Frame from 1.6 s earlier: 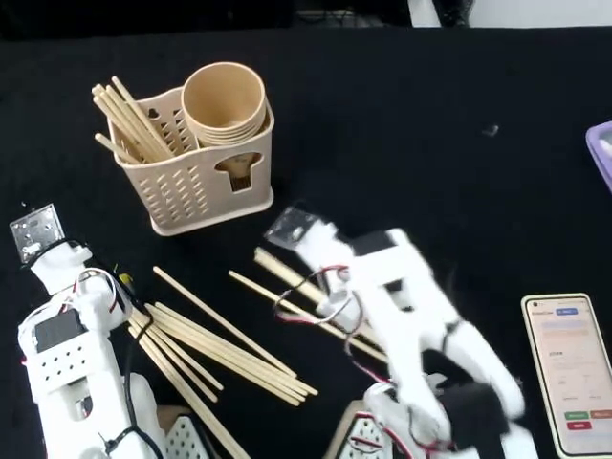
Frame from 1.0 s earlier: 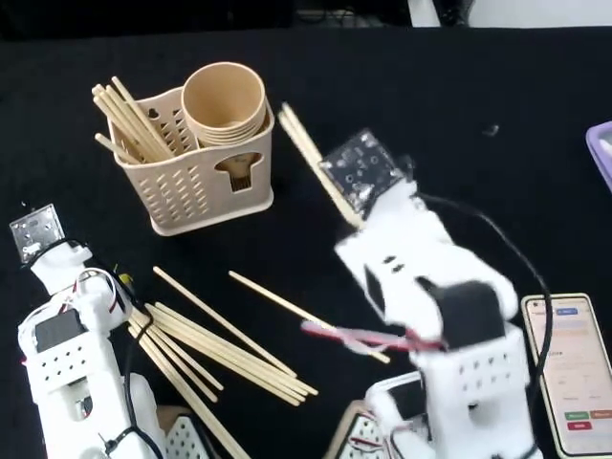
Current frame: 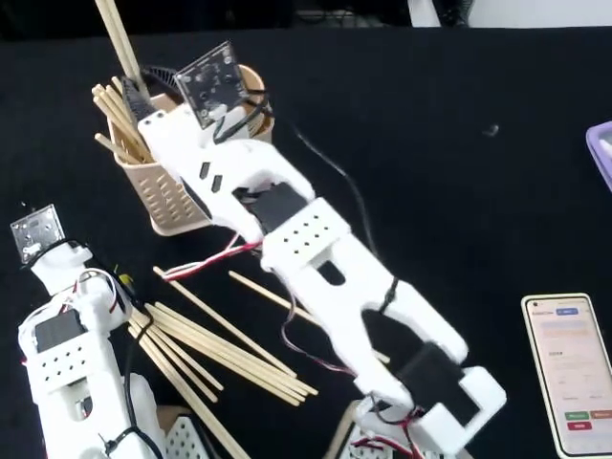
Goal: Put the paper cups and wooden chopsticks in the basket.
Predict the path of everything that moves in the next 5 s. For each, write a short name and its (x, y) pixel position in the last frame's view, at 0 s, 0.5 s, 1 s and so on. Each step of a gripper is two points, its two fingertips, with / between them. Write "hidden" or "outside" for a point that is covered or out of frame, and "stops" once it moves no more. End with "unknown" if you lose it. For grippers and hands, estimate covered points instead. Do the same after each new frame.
wooden chopstick: (134, 81) (136, 103) (139, 124) (141, 142) stops
wooden chopstick: (141, 79) (143, 100) (145, 120) (147, 137) stops
wooden chopstick: (225, 322) (225, 322) (225, 322) (225, 322) (225, 322) (236, 311) (258, 299) (277, 290) (234, 217) (176, 128) (133, 64)
wooden chopstick: (236, 348) (236, 348) (236, 348) (236, 348) (233, 346) (250, 326) (273, 310) (292, 300) (245, 230) (183, 145) (135, 82)
right gripper: (125, 79)/(142, 71) (169, 178)/(187, 163) (212, 277)/(231, 256) (245, 356)/(264, 330) (234, 357)/(252, 332) (255, 336)/(265, 324) (273, 317)/(280, 307) (290, 307)/(298, 296) (240, 227)/(250, 218) (173, 130)/(187, 123) (121, 57)/(139, 50)

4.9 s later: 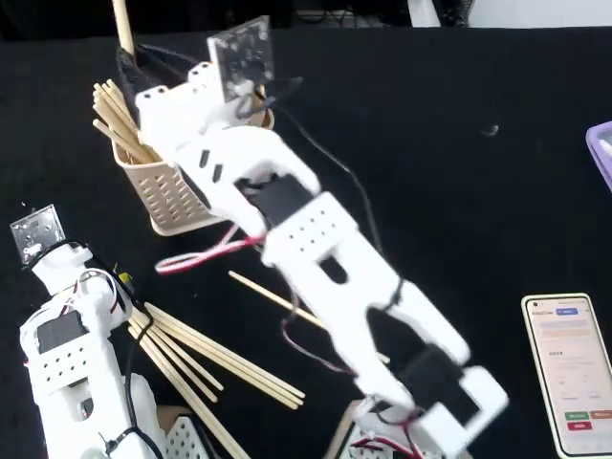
wooden chopstick: (129, 57) (146, 92) (164, 127) stops
wooden chopstick: (133, 77) (142, 106) (152, 136) (160, 206) stops
wooden chopstick: (309, 317) (309, 317) (309, 317) (309, 317) (309, 317) hidden (303, 321) (295, 306) (251, 222) (198, 129) (179, 130)
right gripper: (120, 53)/(136, 47) (129, 73)/(150, 64) (139, 93)/(164, 80) (206, 166)/(230, 148) (265, 306)/(284, 286) (279, 318)/(296, 296) (288, 320)/(297, 307) (279, 301)/(286, 293) (236, 211)/(248, 203) (186, 106)/(205, 99) (168, 90)/(193, 88)

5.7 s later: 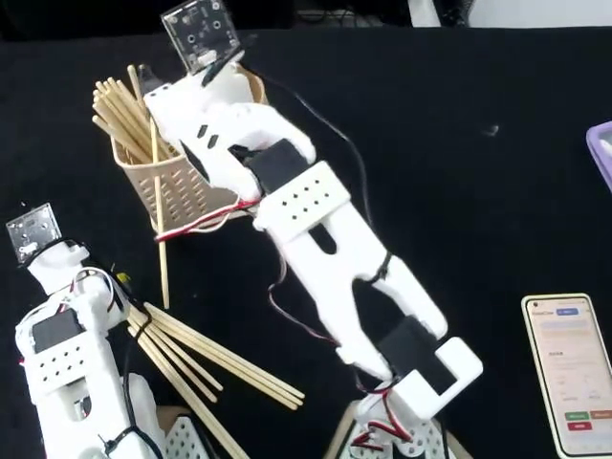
right gripper: (143, 68)/(176, 73) (131, 109)/(166, 99) (129, 132)/(163, 122) (133, 140)/(163, 132) (135, 141)/(164, 135) (121, 119)/(160, 113) (126, 127)/(161, 119) (130, 132)/(161, 124) (134, 137)/(162, 129) (138, 141)/(161, 134) (144, 143)/(159, 136)

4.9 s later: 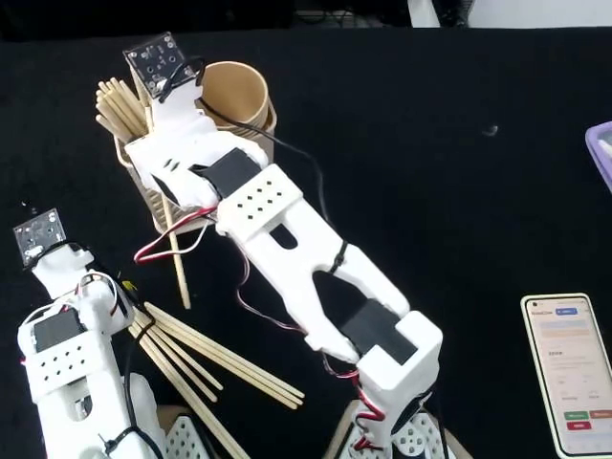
right gripper: (145, 144)/(159, 138) (137, 135)/(160, 130) (132, 129)/(161, 125) (139, 136)/(162, 129) (144, 140)/(160, 134) (143, 137)/(158, 131) (141, 128)/(163, 123) (146, 136)/(168, 131) (144, 132)/(164, 126) (145, 137)/(161, 131) (146, 142)/(159, 136)

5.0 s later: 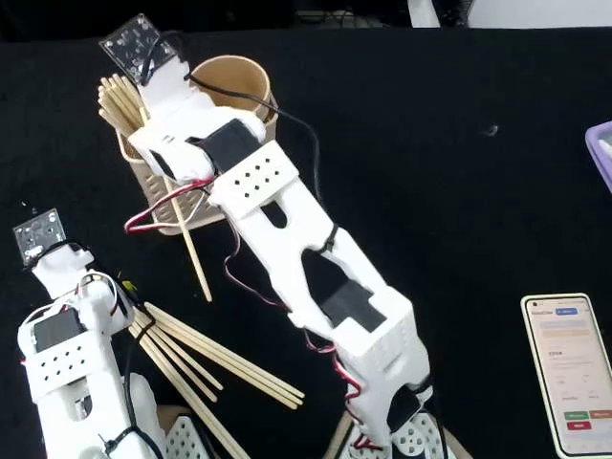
wooden chopstick: (175, 205) (172, 215) (169, 225) (168, 229) (168, 229) (168, 229) (170, 230) (173, 230) (181, 238) (213, 263) (230, 265)
right gripper: (146, 142)/(159, 136) (156, 150)/(173, 142) (166, 159)/(187, 149) (150, 189)/(175, 176) (157, 216)/(184, 202) (170, 244)/(195, 235) (166, 244)/(191, 235) (162, 244)/(186, 234) (170, 251)/(188, 242) (207, 274)/(220, 266) (242, 300)/(256, 290)

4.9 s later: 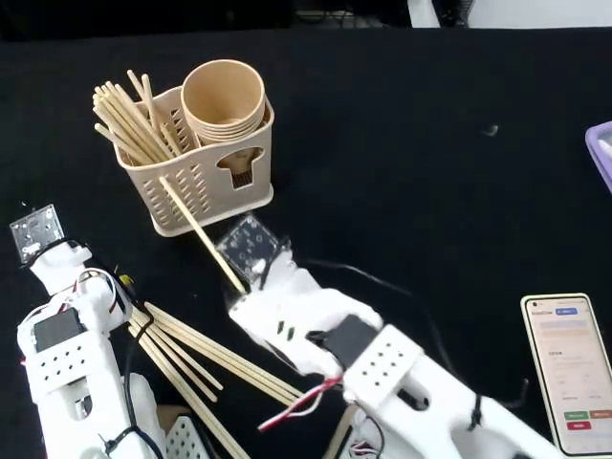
wooden chopstick: (226, 269) (245, 249) (219, 258) (193, 268) (167, 277) (166, 277) (196, 289) (290, 289) (287, 306) (281, 307) (281, 307)
right gripper: (229, 297)/(244, 288) (290, 309)/(305, 297) (242, 285)/(263, 269) (195, 261)/(222, 241) (147, 237)/(180, 212) (153, 243)/(168, 229) (177, 244)/(193, 234) (246, 230)/(260, 220) (242, 289)/(260, 275) (269, 316)/(284, 297) (276, 313)/(288, 300)

